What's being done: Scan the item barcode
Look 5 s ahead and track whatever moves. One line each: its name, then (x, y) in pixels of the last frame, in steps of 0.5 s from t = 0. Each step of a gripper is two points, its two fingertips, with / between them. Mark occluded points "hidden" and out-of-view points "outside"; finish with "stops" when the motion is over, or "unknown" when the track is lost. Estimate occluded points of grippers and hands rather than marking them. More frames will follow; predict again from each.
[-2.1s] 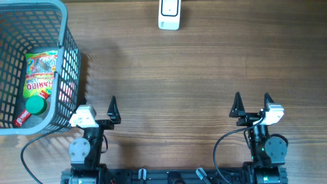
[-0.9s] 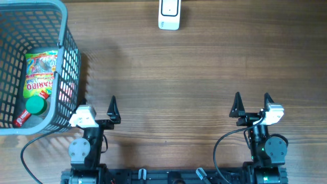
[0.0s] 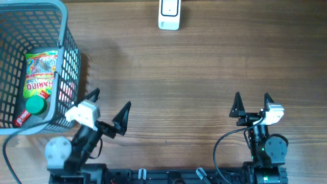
green-lidded jar: (37, 106) (37, 106) (37, 106) (37, 106) (37, 106) (38, 106) (39, 106) (39, 106) (46, 75) (57, 24) (157, 55)
robot's left gripper: (100, 90)/(128, 102) (113, 75)/(135, 78) outside/(20, 35) (14, 105)/(22, 77) (32, 116)/(39, 91) (36, 116)/(42, 94) (37, 119)/(44, 95) (43, 119)/(48, 101) (27, 103)/(32, 86) (49, 30)/(59, 15) (169, 50)/(183, 52)

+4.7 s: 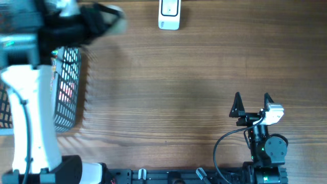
green-lidded jar: (112, 20) (188, 78) hidden hidden hidden hidden (149, 69) stops
small red and white packet: (65, 93) (65, 93) (65, 93) (65, 93) (65, 93) (65, 93) (65, 93) (65, 93) (65, 93) (53, 80) (59, 67)
robot's left gripper: (111, 25)/(123, 17) (182, 75)/(194, 82) (166, 86)/(176, 96) (135, 72)/(151, 89) (127, 62)/(147, 75) (84, 54)/(117, 45) (3, 98)/(13, 65) (52, 107)/(58, 86) (59, 102)/(61, 95) (63, 97)/(63, 97) (22, 75)/(22, 75)

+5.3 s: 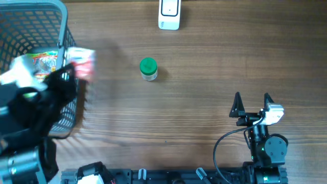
small red and white packet: (81, 63) (179, 94) (176, 95) stops
Haribo candy bag: (40, 75) (40, 75) (40, 75) (40, 75) (40, 75) (40, 74) (41, 72) (41, 72) (39, 86) (40, 95) (41, 96)
robot's left gripper: (71, 66)/(71, 65) (173, 89)/(173, 89) (159, 64)/(186, 71) (8, 66)/(32, 37) (25, 87)/(36, 62) (42, 92)/(49, 70) (45, 86)/(50, 66) (47, 76)/(47, 76) (11, 54)/(11, 54) (13, 84)/(18, 53) (38, 111)/(43, 86)

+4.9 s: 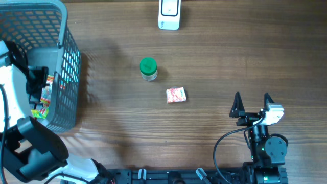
Haribo candy bag: (41, 97) (42, 90) (42, 82) (76, 75) (133, 68) (190, 62) (205, 70) (210, 82) (213, 89) stops
robot's left gripper: (39, 106)/(44, 81) (44, 119)/(47, 96) (45, 106)/(45, 105) outside (50, 40)/(50, 40) (177, 44)/(177, 44) (218, 82)/(218, 82) (199, 72)/(222, 79) (95, 33)/(130, 30) (16, 83)/(23, 53) (58, 88)/(59, 63)

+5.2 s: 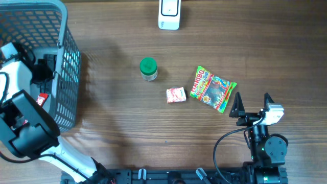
small red and white packet: (176, 95) (176, 95) (176, 95) (176, 95) (177, 94) (179, 93) (180, 91) (182, 91) (184, 90) stops
light teal wipes pack: (68, 66) (68, 67) (45, 53) (62, 44) (142, 70) (155, 87) (160, 98) (162, 98) (171, 97) stops
robot's left gripper: (63, 85)/(65, 62) (72, 72)/(72, 72) (41, 56)/(41, 56) (63, 48)/(63, 48) (143, 91)/(143, 91) (153, 103)/(153, 103) (154, 105)/(155, 105) (158, 102)/(158, 102) (164, 108)/(171, 103) (155, 81)/(178, 75) (17, 77)/(30, 49)

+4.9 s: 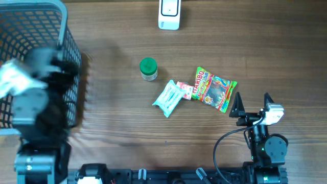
red stick sachet: hidden (35, 110) (35, 110) (34, 109) (33, 107) (43, 100) (51, 94) (51, 95) (50, 95) (49, 99) (47, 104)
robot's left gripper: (38, 69)/(59, 46) (13, 98)/(5, 70) (41, 111)/(32, 93) (40, 116)/(31, 99) (38, 105)/(38, 105) (54, 83)/(54, 83) (52, 94)/(45, 70) (56, 102)/(44, 82) (61, 97)/(44, 81) (70, 103)/(54, 89) (54, 98)/(54, 98)

